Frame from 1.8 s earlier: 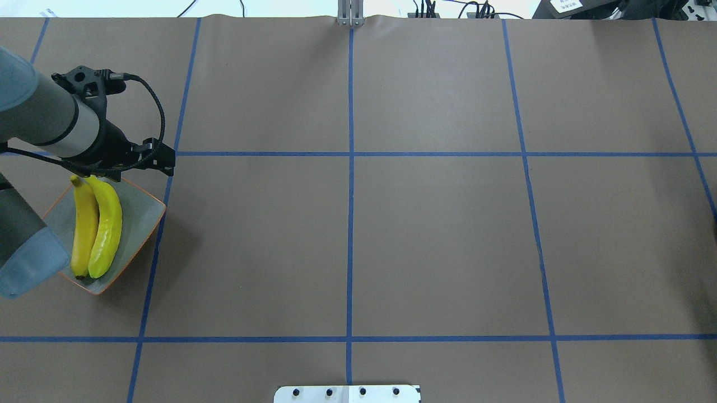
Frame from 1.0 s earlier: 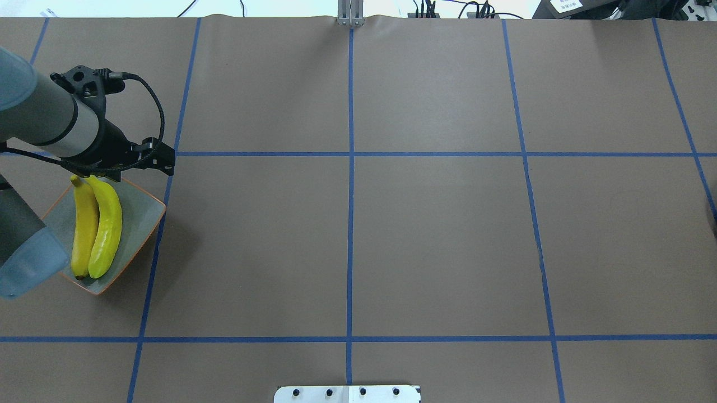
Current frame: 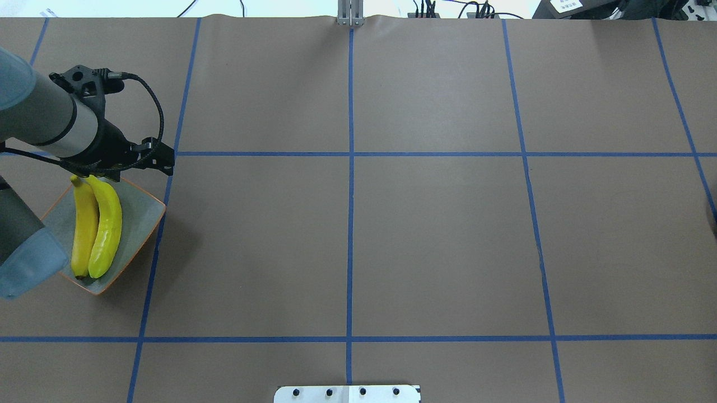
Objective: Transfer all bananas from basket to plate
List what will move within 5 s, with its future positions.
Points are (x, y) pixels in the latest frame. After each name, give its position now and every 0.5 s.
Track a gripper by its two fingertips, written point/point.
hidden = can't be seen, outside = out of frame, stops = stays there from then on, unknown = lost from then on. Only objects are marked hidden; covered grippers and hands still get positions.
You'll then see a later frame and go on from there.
yellow banana: hidden hidden hidden hidden (625, 110) (539, 122) (425, 152) (372, 178) (337, 200) (327, 199) (319, 205)
robot's left gripper: (121, 177)/(170, 172) (122, 177)/(170, 172) (124, 177)/(172, 171) (134, 172)/(182, 166) (165, 158)/(210, 148) (191, 150)/(234, 137) (226, 152)/(267, 135) (262, 164)/(299, 144) (282, 173)/(318, 153) (295, 189)/(332, 167) (303, 190)/(340, 166)
robot's right gripper: outside outside outside outside (671, 142)/(686, 146) (526, 139)/(541, 146) (412, 175)/(428, 182) (345, 208)/(362, 214) (321, 227)/(338, 233) (313, 225)/(330, 230) (304, 229)/(322, 235)

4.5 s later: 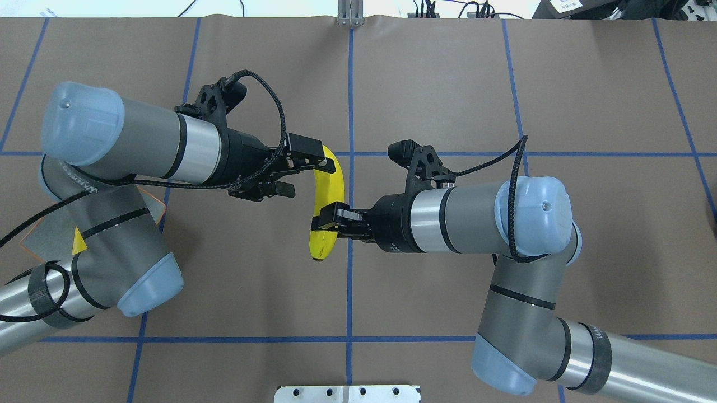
yellow banana: (327, 199) (319, 205) (319, 207) (319, 208) (295, 214) (253, 212) (175, 220) hidden hidden hidden (123, 227)
robot's left gripper: (295, 189)/(332, 167) (303, 190)/(340, 166) (314, 191)/(341, 174) (322, 189)/(338, 179) (302, 195)/(319, 188) (230, 198)/(250, 196) (166, 216)/(188, 217) (134, 215)/(155, 219) (113, 210)/(134, 214) (108, 213)/(129, 218) (95, 208)/(141, 219)
robot's right gripper: (313, 225)/(330, 230) (304, 229)/(322, 235) (302, 230)/(320, 235) (303, 228)/(331, 236) (367, 215)/(404, 230) (404, 196)/(439, 212) (409, 190)/(443, 206) (418, 186)/(452, 203) stops

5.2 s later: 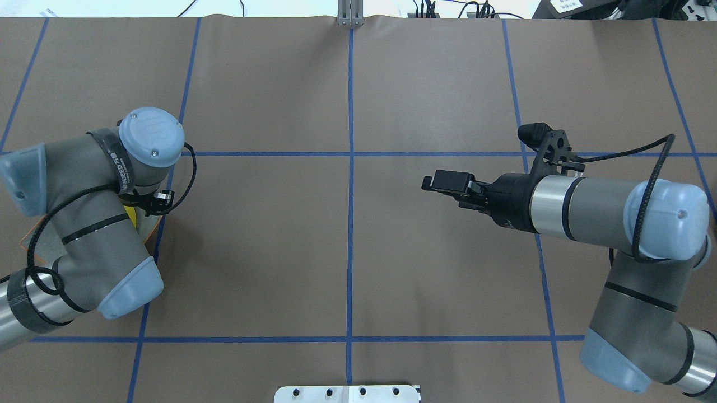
robot's left gripper: (95, 202)/(145, 213) (131, 178)/(182, 187) (161, 174)/(211, 180) (161, 176)/(211, 180) (161, 178)/(210, 182) (161, 178)/(210, 182) (161, 178)/(210, 182) (161, 177)/(210, 181) (161, 178)/(211, 182) (164, 177)/(214, 181) (176, 173)/(225, 175)
robot's right gripper: (425, 184)/(459, 200) (503, 186)/(537, 201) (634, 184)/(676, 192) outside outside outside outside outside outside outside outside

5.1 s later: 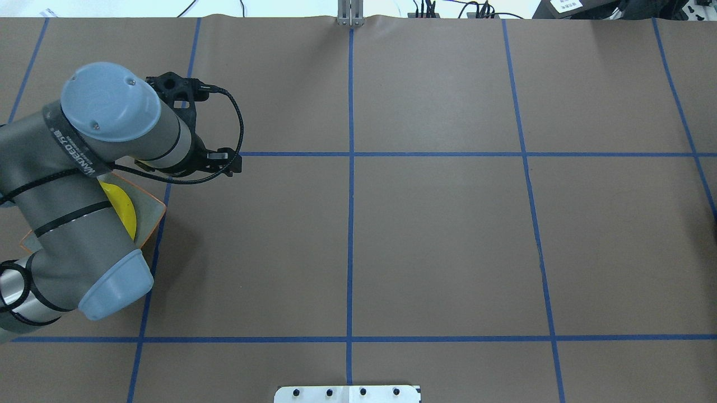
yellow banana: hidden (697, 132) (564, 140) (474, 153) (433, 170) (416, 185) (401, 200) (396, 205) (390, 210) (384, 215) (374, 213)
robot's left gripper: (179, 171)/(227, 173) (216, 159)/(260, 154) (248, 150)/(289, 141) (281, 156)/(322, 149) (328, 198)/(367, 198) (345, 216)/(383, 220) (362, 230)/(400, 235) (366, 230)/(405, 236) (369, 230)/(408, 235) (382, 234)/(405, 237) (385, 237)/(401, 239)
robot's right gripper: outside (705, 135)/outside (552, 128)/(566, 132) (452, 157)/(467, 159) (419, 172)/(435, 174) (406, 187)/(421, 189) (397, 197)/(412, 199) (387, 204)/(403, 206) (382, 209)/(398, 212) (380, 211)/(396, 213) (384, 211)/(410, 215)

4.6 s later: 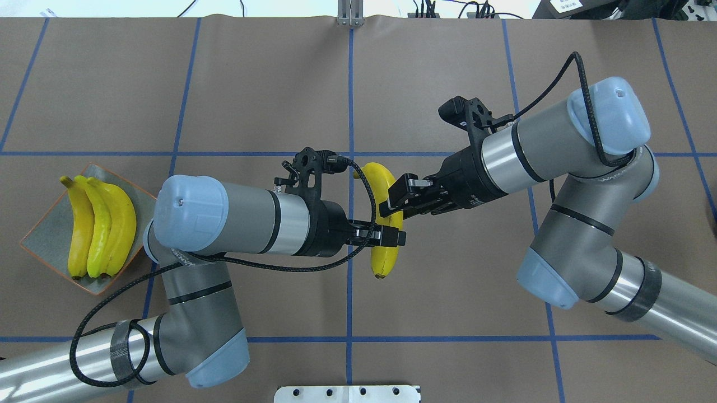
yellow banana: (384, 215) (369, 212) (303, 185) (188, 164) (90, 164) (48, 201) (50, 219) (47, 230) (44, 236) (47, 238) (50, 240)
robot's left gripper: (386, 235)/(402, 238) (382, 236)/(399, 238) (304, 205)/(320, 205) (187, 180)/(205, 183) (78, 183)/(100, 189) (32, 212)/(55, 220) (31, 233)/(54, 242) (18, 245)/(41, 254) (23, 259)/(44, 268) (23, 256)/(53, 271) (25, 231)/(75, 255)
robot's right gripper: (380, 211)/(396, 214) (398, 213)/(429, 218) (460, 205)/(488, 212) (478, 201)/(507, 209) (482, 198)/(512, 206) stops

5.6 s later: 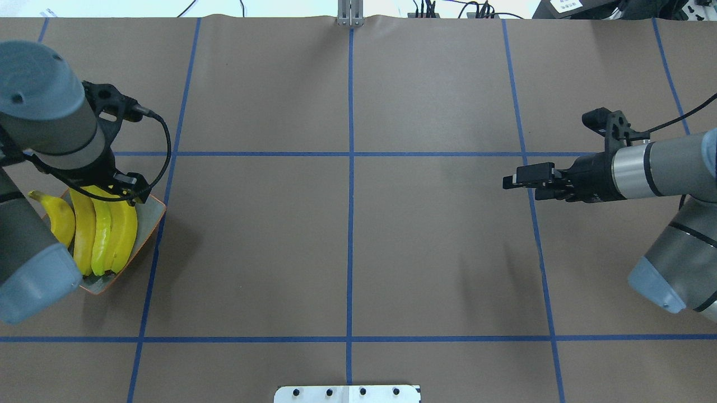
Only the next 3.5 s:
robot's left gripper: (76, 184)/(130, 202) (52, 132)/(106, 148) (2, 97)/(54, 114) outside outside outside outside outside
robot's right gripper: (502, 184)/(532, 194) (564, 154)/(597, 162) (645, 128)/(683, 128) outside outside outside outside outside

